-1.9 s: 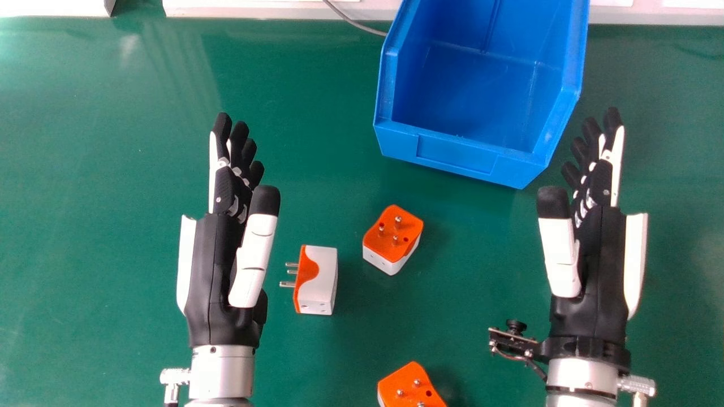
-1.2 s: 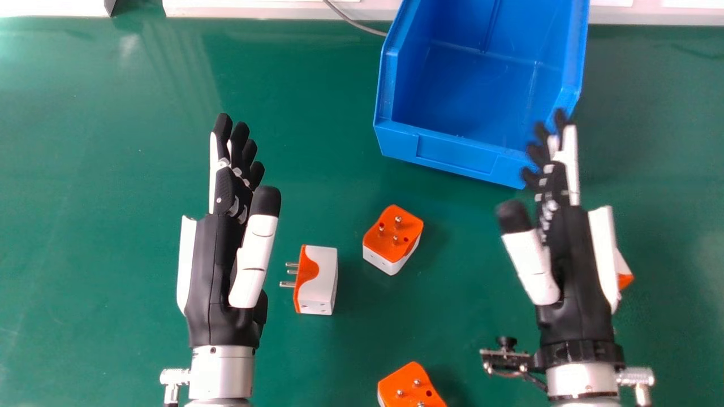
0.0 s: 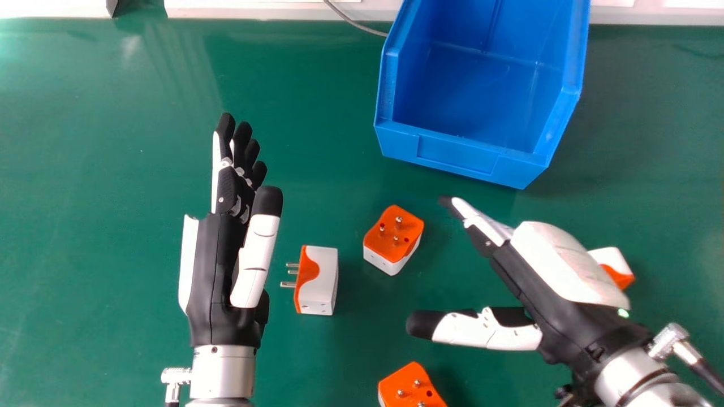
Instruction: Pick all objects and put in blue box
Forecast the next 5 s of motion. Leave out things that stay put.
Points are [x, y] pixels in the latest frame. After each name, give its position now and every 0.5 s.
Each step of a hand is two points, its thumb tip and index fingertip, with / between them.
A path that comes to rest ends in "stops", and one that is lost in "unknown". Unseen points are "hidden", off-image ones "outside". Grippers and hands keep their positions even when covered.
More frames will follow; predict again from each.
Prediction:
orange and white plug adapter: [593, 276] hidden hidden [593, 276] [593, 276] [593, 276] [593, 276] [593, 270] [592, 260] [586, 258] [574, 267]
right robot hand: [411, 324]/[442, 201] [423, 332]/[486, 201] [445, 323]/[525, 193] [478, 322]/[566, 190] [498, 323]/[577, 193] [518, 323]/[588, 195] [535, 332]/[592, 209] [544, 339]/[590, 222] [546, 327]/[590, 211] [544, 324]/[585, 205] [537, 318]/[574, 194]

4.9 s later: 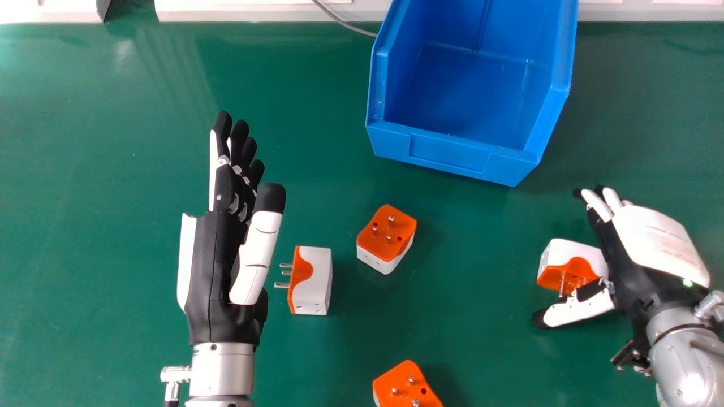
orange and white plug adapter: [572, 267] [581, 265] [589, 264] [597, 262] [596, 267] [596, 271] [588, 279] [579, 286] stops
orange and white plug adapter: [386, 240] [391, 241] [396, 242] [400, 243] [398, 242] stops
right robot hand: [535, 320]/[575, 193] [545, 309]/[573, 197] [555, 298]/[572, 200] [565, 287]/[570, 203] [561, 287]/[568, 221] [559, 288]/[568, 234] [547, 279]/[558, 222] [522, 256]/[536, 194] [511, 239]/[527, 180] [554, 297]/[564, 239] [583, 341]/[585, 273]

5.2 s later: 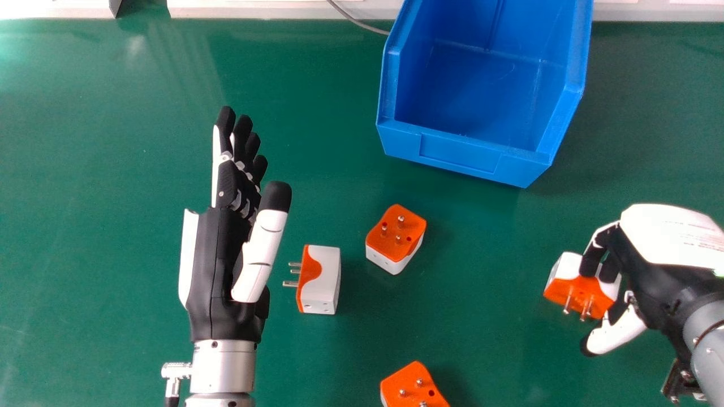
orange and white plug adapter: [581, 286] [581, 286] [581, 286] [580, 286] [576, 287] [577, 284] [579, 279] [580, 274] [571, 256] [546, 217] [521, 177]
right robot hand: [585, 347]/[585, 272] [574, 350]/[587, 233] [565, 347]/[591, 209] [552, 357]/[574, 227] [546, 350]/[559, 216] [548, 330]/[556, 221] [546, 316]/[556, 224] [544, 302]/[556, 227] [533, 281]/[546, 213] [506, 250]/[521, 175] [480, 219]/[495, 138]

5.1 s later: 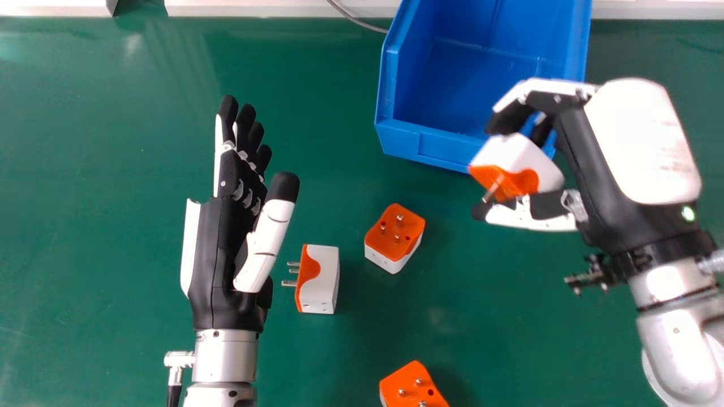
orange and white plug adapter: [516, 170] [509, 126] [502, 82] [496, 38] [509, 70] [489, 93] [472, 101] stops
right robot hand: [475, 213]/[490, 130] [472, 168]/[482, 88] [468, 124]/[475, 46] [465, 80]/[467, 3] [486, 95]/[483, 16] [467, 103]/[479, 8] [437, 137]/[478, 0] [426, 224]/[460, 58] [415, 314]/[425, 141] [384, 335]/[389, 173] [374, 326]/[379, 173]

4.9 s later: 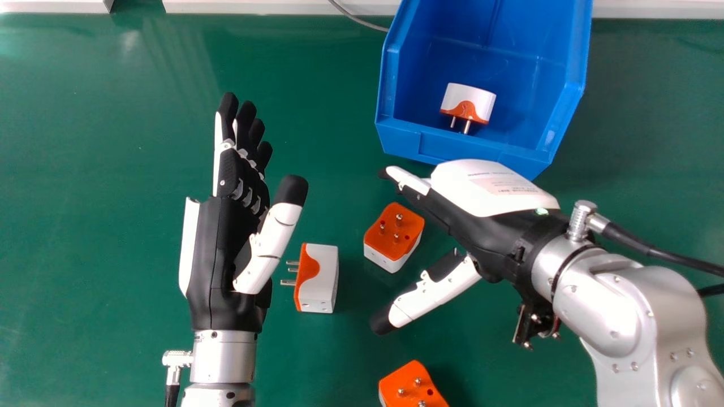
left robot hand: [294, 180]/[230, 95] [297, 181]/[232, 96] [299, 181]/[228, 96] [299, 177]/[226, 94] [300, 176]/[228, 91] [302, 176]/[228, 90] [304, 178]/[229, 91] [307, 181]/[231, 93] stops
right robot hand: [374, 326]/[382, 173] [373, 327]/[368, 173] [374, 317]/[364, 174] [381, 310]/[356, 179] [392, 302]/[359, 196] [391, 294]/[360, 206] [386, 288]/[364, 215] [384, 284]/[370, 224] [390, 276]/[376, 217] [401, 286]/[378, 215] [407, 301]/[374, 213]

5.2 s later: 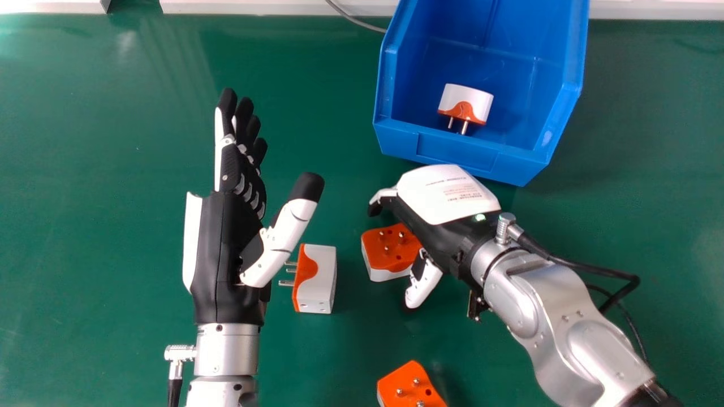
orange and white plug adapter: [393, 251] [389, 252] [384, 252] [384, 252] [383, 252] [381, 252] [381, 252] [375, 253] [365, 254] stops
right robot hand: [407, 306]/[371, 213] [400, 298]/[364, 195] [395, 298]/[362, 195] [394, 298]/[368, 210] [393, 299]/[369, 216] [391, 300]/[369, 223] [391, 299]/[369, 227] [381, 272]/[364, 203] [373, 247]/[360, 180] [388, 275]/[368, 211] [399, 287]/[372, 225]

